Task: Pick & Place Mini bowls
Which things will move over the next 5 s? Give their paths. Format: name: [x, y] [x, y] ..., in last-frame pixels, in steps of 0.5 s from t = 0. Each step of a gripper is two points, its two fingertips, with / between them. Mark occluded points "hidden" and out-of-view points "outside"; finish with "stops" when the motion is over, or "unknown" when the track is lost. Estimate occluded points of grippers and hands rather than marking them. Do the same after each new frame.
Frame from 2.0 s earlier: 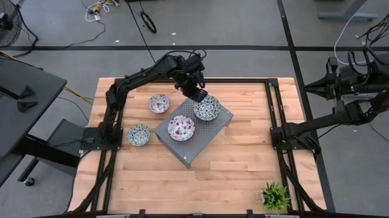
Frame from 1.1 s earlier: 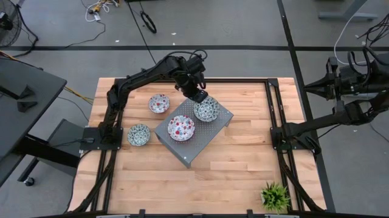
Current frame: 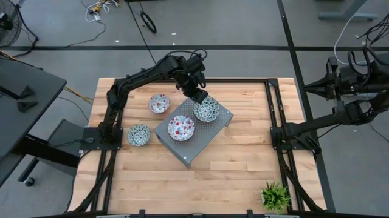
robot's left gripper: [198, 100]/[201, 102] [203, 91]/[205, 94] [210, 90]/[210, 90] [209, 90]/[209, 90] [207, 95]/[207, 95] [207, 97]/[207, 97] [206, 96]/[206, 96] [208, 97]/[208, 97] [207, 97]/[207, 97] [206, 96]/[206, 96] [205, 99]/[205, 99]

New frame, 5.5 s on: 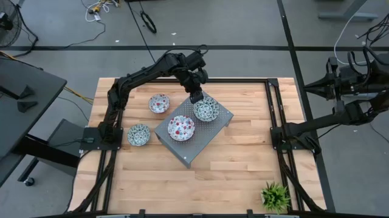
robot's left gripper: [203, 99]/[203, 99] [202, 100]/[202, 100] [200, 100]/[200, 100] [203, 89]/[203, 89] [209, 88]/[209, 88] [211, 91]/[211, 91] [203, 95]/[203, 95] [200, 95]/[200, 95] [198, 99]/[198, 99] [199, 102]/[199, 102] [199, 103]/[199, 103]

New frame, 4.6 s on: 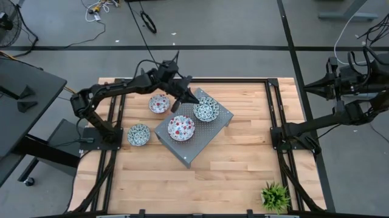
robot's left gripper: [199, 102]/[199, 102] [198, 103]/[198, 103] [199, 102]/[199, 102] [198, 102]/[198, 102] [195, 97]/[195, 97] [181, 97]/[181, 97] [169, 101]/[169, 101] [160, 96]/[160, 96] [149, 105]/[149, 105] [140, 119]/[140, 119] [137, 129]/[137, 129]

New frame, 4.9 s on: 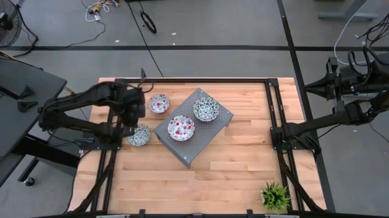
robot's left gripper: [138, 127]/[138, 127] [135, 139]/[135, 139] [135, 142]/[135, 142] [138, 144]/[138, 144] [139, 147]/[139, 149] [140, 143]/[140, 149] [138, 144]/[138, 149] [139, 143]/[140, 148] stops

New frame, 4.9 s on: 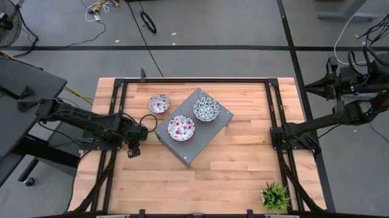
blue-green patterned mini bowl: [136, 134] [135, 133] [134, 130] [134, 120] [137, 110] [153, 102] [164, 101] [174, 108] [181, 109] [190, 102] [199, 94]
robot's left gripper: [139, 145]/[139, 147] [140, 143]/[140, 144] [140, 142]/[141, 142] [137, 133]/[137, 134] [139, 122]/[139, 122] [149, 113]/[149, 113] [160, 110]/[160, 111] [167, 120]/[167, 121] [172, 122]/[172, 123] [177, 115]/[177, 116] [189, 104]/[189, 105]

